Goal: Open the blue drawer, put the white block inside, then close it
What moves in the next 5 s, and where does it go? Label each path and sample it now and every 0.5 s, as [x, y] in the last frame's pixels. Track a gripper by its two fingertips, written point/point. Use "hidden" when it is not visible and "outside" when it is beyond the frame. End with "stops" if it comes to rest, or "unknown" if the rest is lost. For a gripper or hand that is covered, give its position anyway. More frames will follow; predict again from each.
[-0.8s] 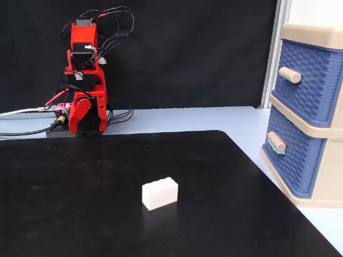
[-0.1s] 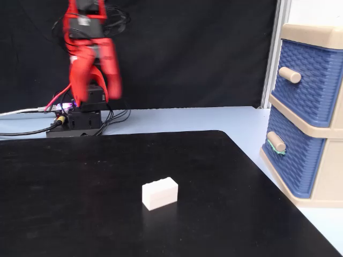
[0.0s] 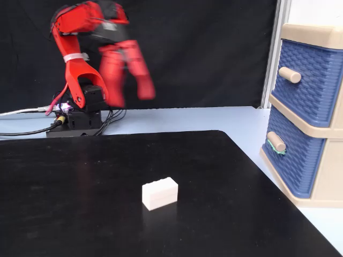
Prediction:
blue drawer with green-tied handle: [325, 150] [325, 150] [325, 150] [316, 150] [286, 148] [268, 147] stops
red robot gripper: [148, 98]/[118, 107] [234, 118]/[221, 146] [277, 135]/[267, 162] [267, 135]/[260, 153] [236, 132]/[227, 148] [195, 115]/[178, 131] [177, 124]/[157, 132] [172, 156]/[153, 153] [168, 187]/[148, 173] [169, 197]/[150, 182] [167, 200]/[151, 187]

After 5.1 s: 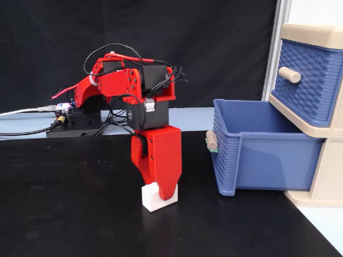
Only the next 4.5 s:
white block: [160, 195] [196, 131] [233, 68] hidden hidden hidden hidden hidden hidden hidden
blue drawer with green-tied handle: [267, 147] [267, 147] [267, 147] [267, 147] [267, 147] [294, 148] [320, 150] [325, 150] stops
red robot gripper: [166, 200]/[151, 188] [203, 130]/[186, 130] [239, 59]/[221, 72] [239, 76]/[211, 91] [205, 118]/[170, 120] [206, 102]/[170, 106] [206, 86]/[169, 93] [144, 113]/[112, 117] [96, 135]/[67, 136] [92, 133]/[63, 132]

